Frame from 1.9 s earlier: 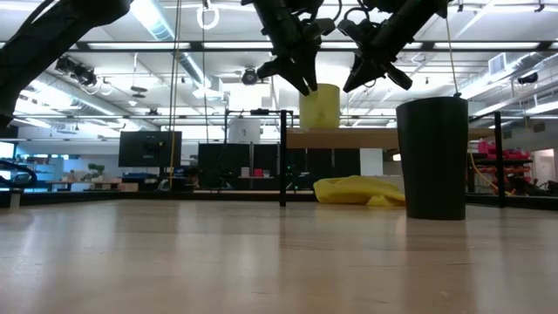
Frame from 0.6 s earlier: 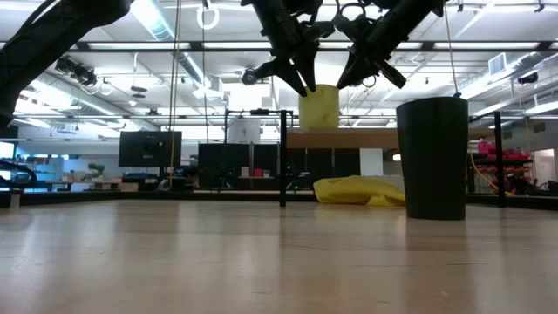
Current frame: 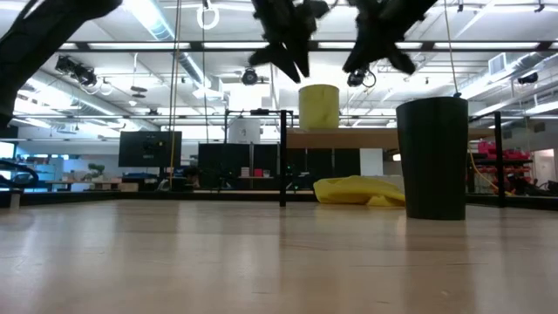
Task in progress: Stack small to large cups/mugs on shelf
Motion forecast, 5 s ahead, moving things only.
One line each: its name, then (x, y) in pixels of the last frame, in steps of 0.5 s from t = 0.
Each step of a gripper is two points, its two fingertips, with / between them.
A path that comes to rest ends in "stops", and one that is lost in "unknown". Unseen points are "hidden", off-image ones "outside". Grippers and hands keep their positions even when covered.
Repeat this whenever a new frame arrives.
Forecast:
robot's left gripper: (300, 82)/(307, 77) (286, 22)/(292, 12) (293, 4)/outside (284, 56)/(289, 49) (371, 3)/outside (398, 15)/(409, 2) (413, 19)/(426, 5) (436, 32)/(450, 18) (445, 65)/(463, 50) (433, 76)/(451, 61) (409, 91)/(423, 81)
robot's right gripper: (345, 71)/(345, 71) outside outside outside outside outside outside outside outside outside outside

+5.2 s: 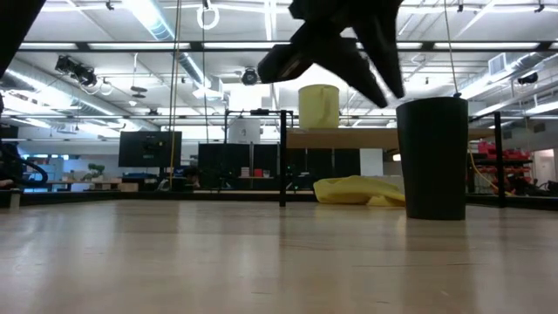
white and yellow striped mug: hidden hidden (556, 142) (551, 144) (553, 153) (547, 157) (546, 157) (546, 157) (538, 157) (519, 157) (496, 158)
robot's left gripper: (384, 105)/(398, 97) (354, 119)/(361, 115) (358, 113)/(359, 112) (369, 109)/(370, 108) (384, 101)/(390, 98) (386, 100)/(388, 99) (395, 95)/(397, 94) (393, 96)/(398, 93) (411, 83)/(420, 77) (458, 105)/(468, 98) (500, 74)/(512, 64)
robot's right gripper: outside outside (554, 133)/(554, 134) (541, 133)/(539, 136) (545, 132)/(543, 136) (537, 122)/(534, 129) outside outside outside outside (554, 115)/(554, 116)

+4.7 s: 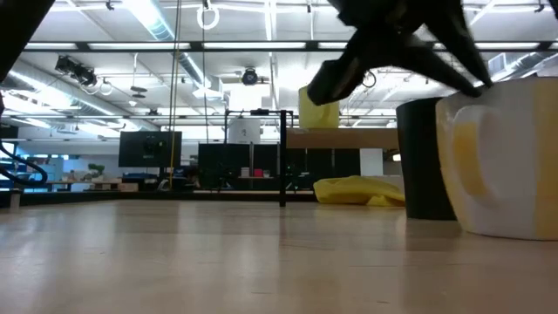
white and yellow striped mug: (509, 157) (487, 158) (475, 156) (469, 155) (472, 157) (473, 158) (473, 159) (469, 159) (460, 159) (451, 160) (451, 160)
robot's left gripper: (477, 92)/(487, 84) (483, 70)/(491, 63) (430, 98)/(434, 95) (429, 120)/(431, 119) (448, 103)/(449, 102) (410, 89)/(412, 87) (402, 108)/(406, 105) (442, 103)/(448, 99) (477, 92)/(483, 87) (386, 111)/(387, 110) (420, 118)/(424, 115)
robot's right gripper: outside (553, 116)/(553, 116) outside (540, 112)/(540, 112) (540, 113)/(541, 113) (546, 114)/(546, 114) (546, 114)/(546, 114) (544, 114)/(545, 114) (516, 119)/(516, 119) (525, 121)/(525, 122) (523, 120)/(523, 120)

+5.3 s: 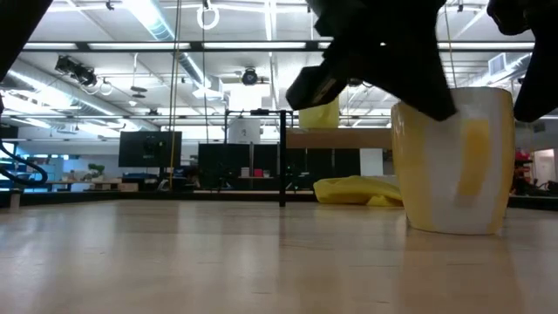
white and yellow striped mug: (453, 160) (442, 160) (442, 160) (443, 160) (448, 160) (453, 160) stops
robot's left gripper: (442, 116)/(446, 113) (480, 90)/(482, 88) (470, 70)/(473, 67) (435, 119)/(439, 116) (465, 101)/(470, 97) (463, 83)/(466, 80) (422, 76)/(425, 73) (362, 119)/(366, 117) (285, 127)/(287, 126) (269, 91)/(269, 91) (275, 103)/(276, 103)
robot's right gripper: (520, 119)/(520, 119) (508, 119)/(508, 119) (528, 114)/(529, 115) (518, 97)/(518, 98) (517, 97)/(518, 98) (513, 29)/(515, 32) outside outside outside outside outside

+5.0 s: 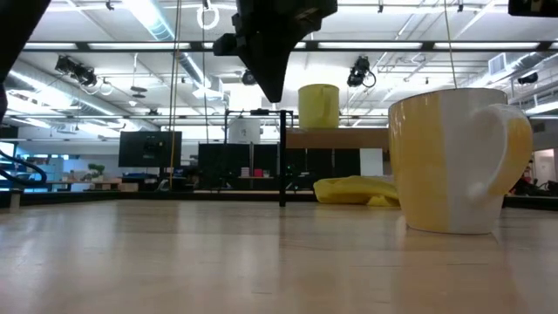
white and yellow striped mug: (454, 160) (454, 160) (454, 160) (454, 160) (454, 160) (454, 160) (455, 155) (458, 145) (452, 112) (440, 64) (407, 37)
dark green cup: hidden hidden hidden hidden hidden hidden hidden (429, 159) (424, 160) (415, 162) (412, 163)
robot's left gripper: (275, 103)/(276, 103) (293, 96)/(294, 95) (235, 95)/(236, 94) (263, 91)/(267, 85) (266, 132)/(271, 128) stops
robot's right gripper: outside outside outside (478, 20)/(478, 24) (479, 73)/(484, 90) (468, 114)/(474, 124) (453, 127)/(460, 135) (453, 139)/(454, 141) (454, 94)/(455, 95) (445, 46)/(445, 47) (410, 21)/(411, 22)

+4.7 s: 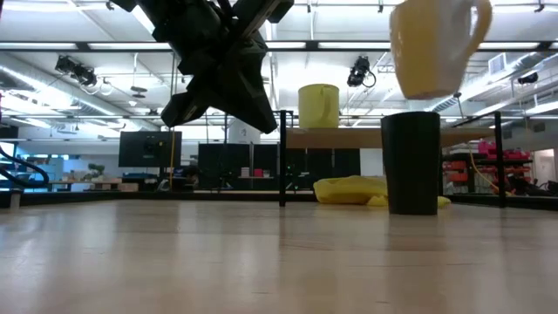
white and yellow striped mug: (435, 45) (389, 31) (387, 73) (382, 84) (377, 93) (377, 99) (376, 103) stops
robot's right gripper: (435, 44)/(435, 44) (397, 29)/(398, 30) (395, 66)/(396, 66) (390, 76)/(390, 76) (383, 88)/(384, 89) (384, 92)/(385, 92) (383, 100)/(384, 100) stops

